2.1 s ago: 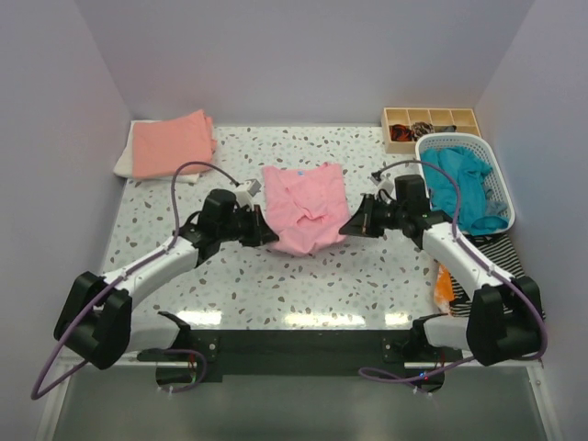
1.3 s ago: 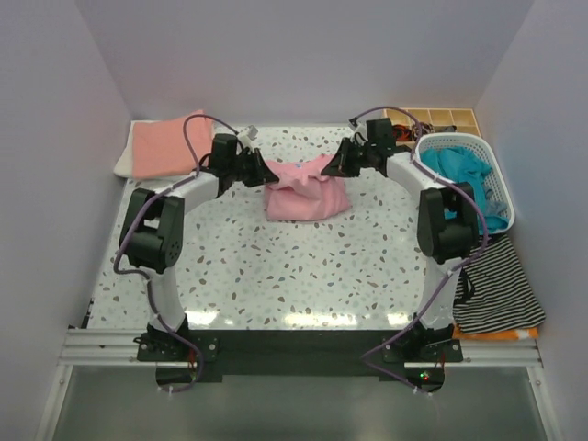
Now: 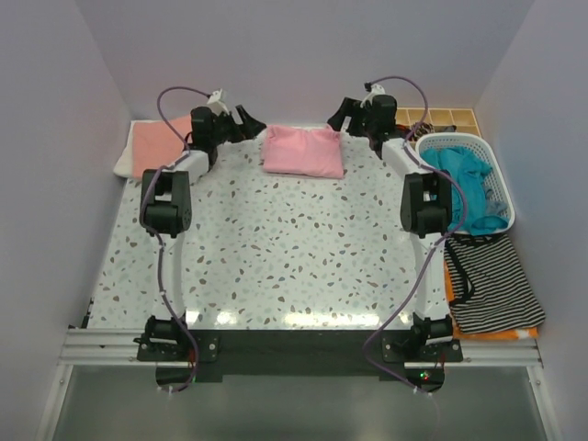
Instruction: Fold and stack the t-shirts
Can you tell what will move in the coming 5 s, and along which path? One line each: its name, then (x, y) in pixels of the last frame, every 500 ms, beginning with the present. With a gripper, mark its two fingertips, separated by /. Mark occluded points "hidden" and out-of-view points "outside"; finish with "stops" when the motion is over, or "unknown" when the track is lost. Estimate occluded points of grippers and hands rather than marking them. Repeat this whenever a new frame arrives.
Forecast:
pink t-shirt: (303, 152) (303, 152) (303, 156) (296, 180) (295, 215) (296, 220) (296, 220) (296, 220) (295, 216) (293, 207) (294, 201)
robot's left gripper: (248, 128)/(265, 125) (257, 159)/(273, 156) (267, 164)/(281, 162) (273, 193)/(274, 193) (258, 241)/(276, 239) (246, 205)/(271, 203) (251, 203)/(274, 202) (258, 196)/(274, 195) (265, 195)/(267, 194) (256, 183)/(259, 183) (242, 177)/(266, 175)
robot's right gripper: (329, 122)/(349, 125) (329, 155)/(348, 159) (326, 167)/(333, 171) (328, 190)/(332, 192) (330, 221)/(343, 225) (331, 189)/(347, 191) (324, 193)/(340, 194) (324, 196)/(328, 196) (326, 191)/(326, 191) (324, 177)/(324, 177) (329, 172)/(339, 172)

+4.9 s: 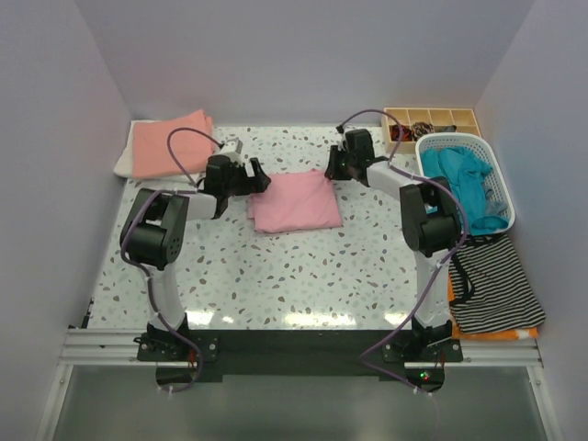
robot's left gripper: (246, 181)/(269, 179) (235, 201)/(259, 199) (243, 233)/(261, 232) (260, 230)/(267, 229) (264, 226)/(265, 226) (259, 226)/(260, 227) (254, 227)/(260, 228) (255, 204)/(269, 206) (287, 173)/(296, 174) (269, 180)/(278, 181) (260, 170)/(281, 172)
robot's right gripper: (327, 174)/(332, 174) (340, 177)/(351, 178) (334, 210)/(344, 212) (332, 216)/(340, 218) (336, 218)/(337, 218) (341, 209)/(341, 210) (347, 211)/(356, 212) (338, 182)/(348, 183) (315, 188)/(323, 192) (332, 210)/(342, 212) (338, 207)/(349, 209)

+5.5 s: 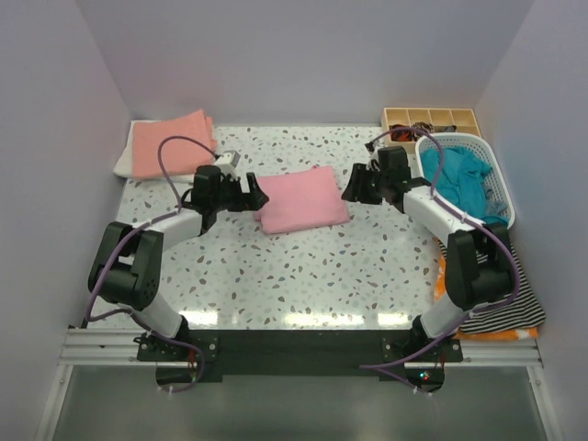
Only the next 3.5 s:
pink t-shirt: (301, 200) (303, 200) (310, 200) (310, 196) (286, 160) (218, 135) (183, 131) (184, 135)
robot's left gripper: (244, 197)/(267, 198) (246, 210)/(269, 208) (277, 204)/(286, 202) (287, 198)/(287, 198) (276, 148)/(276, 148) (178, 102)/(178, 102) (132, 139)/(162, 138) (133, 109)/(168, 105)
robot's right gripper: (343, 197)/(354, 198) (343, 197)/(355, 198) (349, 203)/(360, 205) (334, 200)/(344, 203) (336, 206)/(347, 209) stops

